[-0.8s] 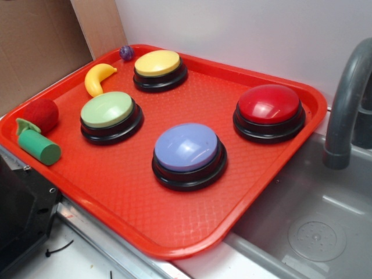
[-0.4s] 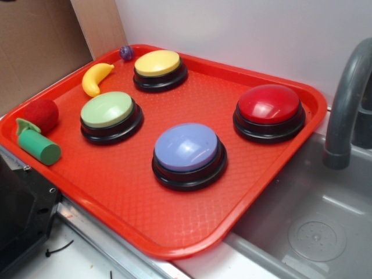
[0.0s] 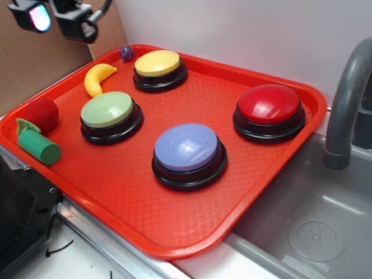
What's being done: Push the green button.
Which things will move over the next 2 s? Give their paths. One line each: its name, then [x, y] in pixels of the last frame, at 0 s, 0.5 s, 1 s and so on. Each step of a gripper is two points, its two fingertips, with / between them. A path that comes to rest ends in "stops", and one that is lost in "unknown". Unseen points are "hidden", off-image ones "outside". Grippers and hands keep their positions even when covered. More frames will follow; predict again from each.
black robot gripper: [42, 31]/[71, 40] [78, 80]/[105, 92] [107, 93]/[133, 107] [93, 78]/[118, 91] [79, 63]/[104, 75]

